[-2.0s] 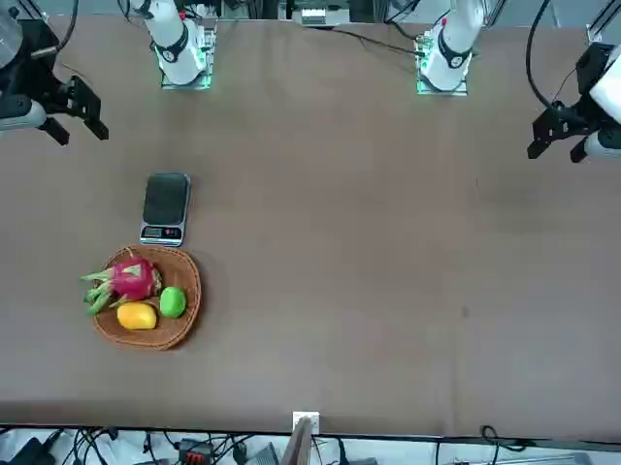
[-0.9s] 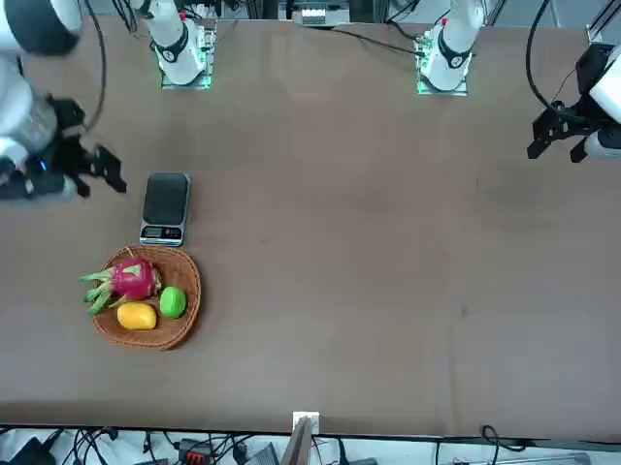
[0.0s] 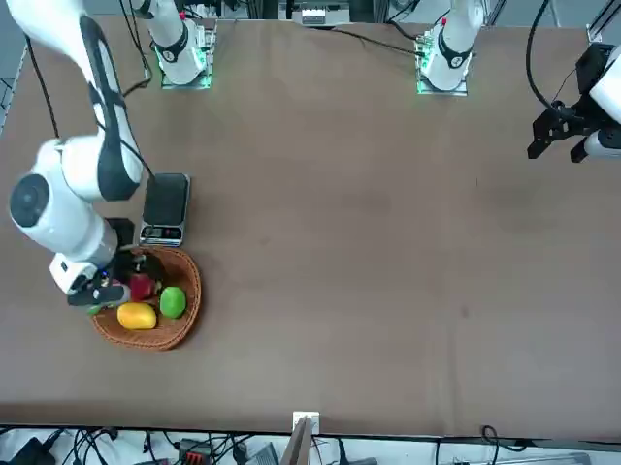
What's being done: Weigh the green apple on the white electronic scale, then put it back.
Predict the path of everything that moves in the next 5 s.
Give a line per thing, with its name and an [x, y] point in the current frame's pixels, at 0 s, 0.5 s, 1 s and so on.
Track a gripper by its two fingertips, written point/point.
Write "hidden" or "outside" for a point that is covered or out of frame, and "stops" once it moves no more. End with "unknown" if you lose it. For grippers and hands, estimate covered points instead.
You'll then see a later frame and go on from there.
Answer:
green apple: [173, 302] [173, 302] [173, 302] [173, 302] [173, 302] [173, 302] [171, 302] [168, 292] [159, 254] [151, 217] [147, 196]
left gripper: [163, 277]/[133, 284] [176, 294]/[147, 300] [184, 302]/[156, 308] [187, 304]/[160, 310] [190, 303]/[163, 310] [189, 302]/[164, 309] [187, 302]/[162, 308] [183, 292]/[158, 298] [174, 253]/[148, 260] [164, 215]/[138, 222] [160, 195]/[135, 201]

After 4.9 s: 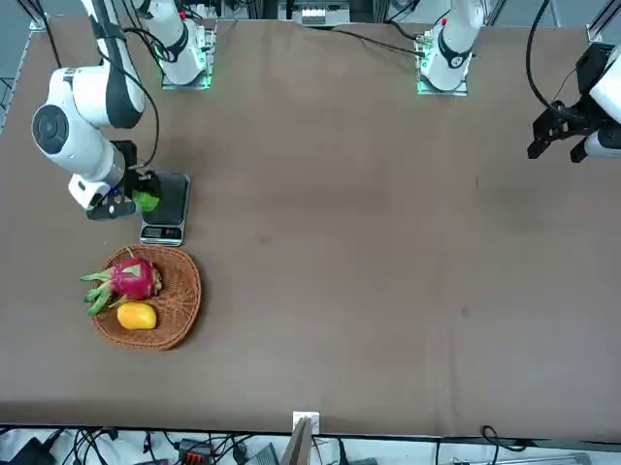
green apple: [146, 197] [153, 196] [159, 198] stops
left gripper: [158, 195]/[133, 201] [165, 195]/[142, 201] [172, 198]/[148, 203] [174, 199]/[149, 204] [172, 199]/[145, 204] [152, 192]/[121, 197] [131, 176]/[96, 182] [112, 149]/[74, 155] [103, 132]/[64, 138] [106, 137]/[66, 143] [126, 170]/[91, 176]

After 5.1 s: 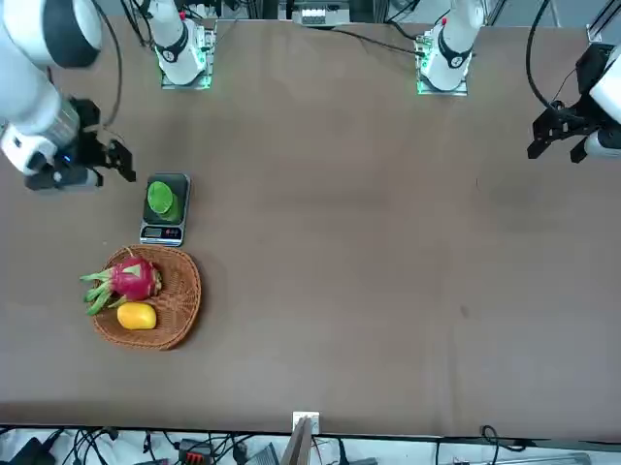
green apple: [160, 198] [160, 198] [160, 198] [160, 198] [160, 198] [160, 198] [160, 200] [160, 215] [160, 243] [160, 272] [165, 287]
left gripper: [133, 180]/[99, 186] [153, 191]/[124, 196] [160, 196]/[132, 201] [164, 196]/[137, 202] [168, 197]/[142, 203] [172, 199]/[146, 205] [172, 200]/[148, 207] [172, 214]/[148, 221] [172, 242]/[147, 250] [173, 270]/[147, 278] [178, 285]/[152, 293]

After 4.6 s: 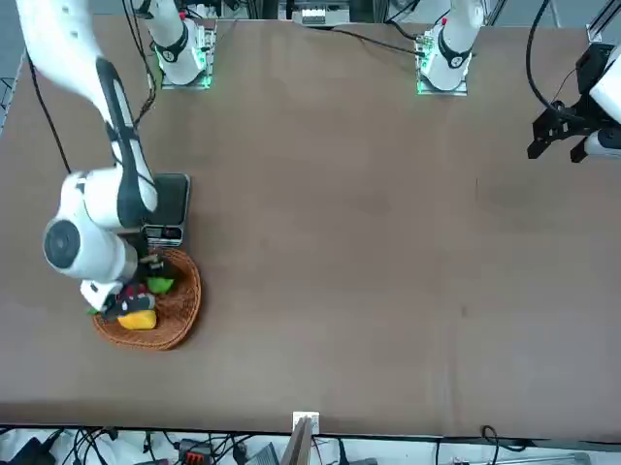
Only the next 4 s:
green apple: [160, 279] [166, 290] [172, 301] [175, 305] stops
left gripper: [173, 277]/[146, 285] [180, 288]/[153, 296] [186, 299]/[160, 306] [170, 279]/[139, 286] [145, 248]/[108, 255] [124, 214]/[83, 219] [116, 166]/[76, 171] [116, 146]/[77, 152] [118, 139]/[80, 144]

